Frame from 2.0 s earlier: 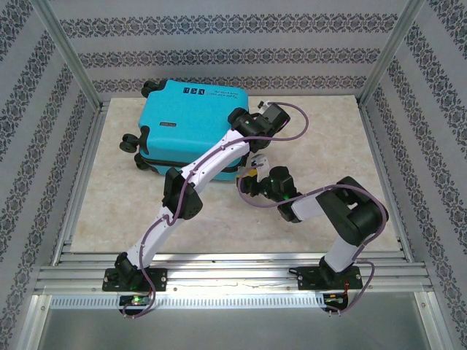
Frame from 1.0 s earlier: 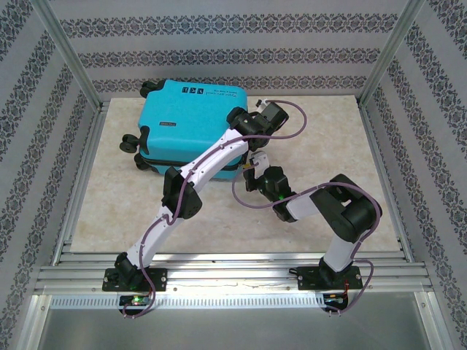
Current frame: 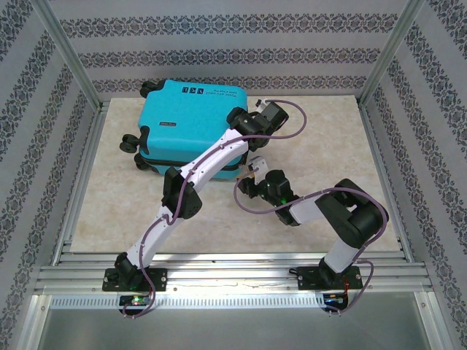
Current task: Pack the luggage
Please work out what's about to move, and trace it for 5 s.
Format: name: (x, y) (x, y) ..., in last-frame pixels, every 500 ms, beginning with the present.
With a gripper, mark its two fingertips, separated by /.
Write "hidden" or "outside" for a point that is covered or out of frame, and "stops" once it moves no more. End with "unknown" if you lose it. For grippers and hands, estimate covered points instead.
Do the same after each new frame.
robot's left gripper: (233, 117)/(246, 128) (231, 116)/(245, 127) (231, 116)/(244, 127) (231, 117)/(244, 128) (223, 131)/(238, 141) (221, 134)/(238, 142) (222, 133)/(239, 141) (201, 137)/(223, 145) (122, 152)/(142, 137) (125, 148)/(133, 131) (131, 133)/(132, 126)
robot's right gripper: (238, 176)/(247, 171) (236, 167)/(240, 165) (240, 165)/(240, 165) (241, 165)/(241, 165) (234, 174)/(234, 174) (245, 164)/(245, 164) (244, 168)/(245, 168) (251, 144)/(261, 144) (245, 132)/(253, 137) (247, 144)/(255, 149) (243, 164)/(251, 165)

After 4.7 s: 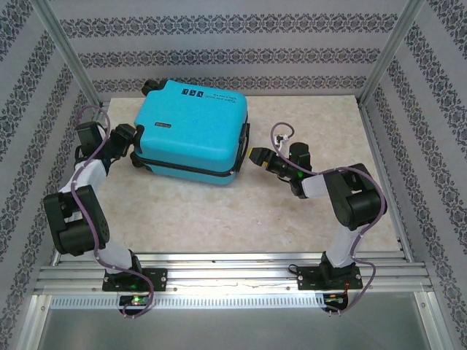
turquoise hard-shell suitcase: (189, 131) (190, 131) (191, 130) (192, 129) (192, 128) (193, 126) (196, 124) (200, 123) stops
robot's left gripper: (129, 140)/(133, 130) (133, 127)/(131, 120) (134, 127)/(131, 120) (135, 127)/(131, 121) (134, 127)/(130, 121) (137, 124)/(133, 118) (142, 123)/(138, 116) stops
robot's right gripper: (248, 152)/(257, 156) (238, 169)/(247, 168) (227, 183)/(238, 178) (224, 176)/(235, 171) (228, 173)/(233, 171) (234, 171)/(234, 171) (236, 174)/(236, 174) (244, 168)/(244, 167) (252, 156)/(252, 156) (254, 140)/(254, 140) (258, 125)/(258, 125)

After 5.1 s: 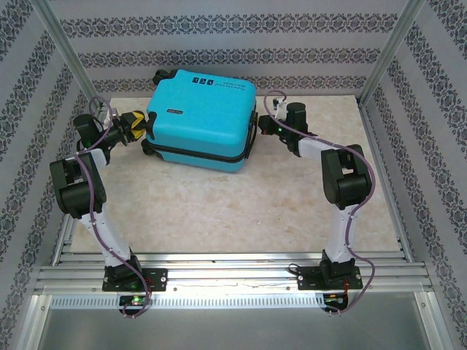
turquoise hard-shell suitcase: (200, 120) (199, 121) (198, 121) (197, 121) (197, 121) (197, 121) (199, 128) (200, 138) (200, 141) stops
robot's left gripper: (143, 125)/(141, 118) (141, 127)/(141, 120) (140, 131)/(141, 123) (140, 131)/(141, 123) (139, 131)/(141, 123) (140, 131)/(141, 122) (141, 128)/(143, 120) (134, 130)/(144, 116) (114, 120)/(131, 107) (164, 108)/(187, 105) (210, 105)/(233, 111)
robot's right gripper: (259, 119)/(259, 119) (260, 110)/(260, 110) (256, 111)/(260, 114) (253, 111)/(256, 114) (253, 110)/(256, 114) (250, 111)/(251, 114) (252, 124)/(253, 126) (244, 157)/(246, 157) (249, 170)/(256, 168) (247, 179)/(253, 175) (244, 175)/(249, 171)

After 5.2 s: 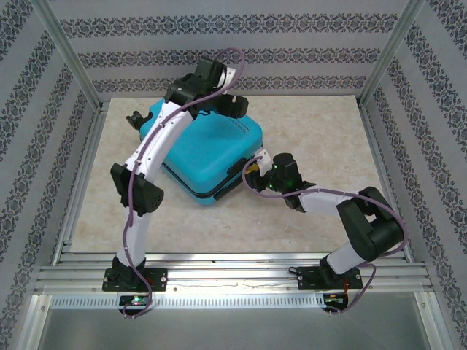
turquoise hard-shell suitcase: (200, 141) (200, 141) (200, 141) (200, 141) (199, 141) (197, 143) (194, 145) (181, 154) (175, 156) stops
robot's left gripper: (218, 101)/(241, 108) (229, 111)/(249, 118) (228, 117)/(247, 124) (227, 118)/(245, 125) (240, 103)/(263, 114) (243, 110)/(261, 119) (242, 118)/(257, 127) (224, 141)/(239, 150) (216, 145)/(232, 151) (213, 147)/(228, 153) (168, 146)/(198, 153)
robot's right gripper: (243, 173)/(248, 169) (245, 171)/(245, 171) (250, 168)/(250, 168) (258, 158)/(258, 158) (257, 157)/(257, 157) (257, 157)/(257, 157) (251, 166)/(251, 166) (230, 189)/(230, 189) (237, 181)/(237, 181) (231, 167)/(231, 167) (239, 150)/(246, 144)

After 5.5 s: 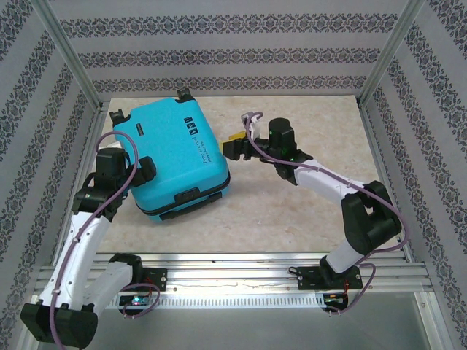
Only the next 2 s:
turquoise hard-shell suitcase: (174, 156) (199, 142) (222, 135) (231, 135) (231, 135)
robot's left gripper: (120, 174)/(147, 164) (143, 161)/(159, 154) (186, 140)/(204, 136) (135, 135)/(163, 130) (134, 172)/(158, 170)
robot's right gripper: (220, 144)/(230, 139) (224, 146)/(231, 144) (267, 142)/(276, 144) (304, 135)/(328, 141) (313, 157)/(338, 162)

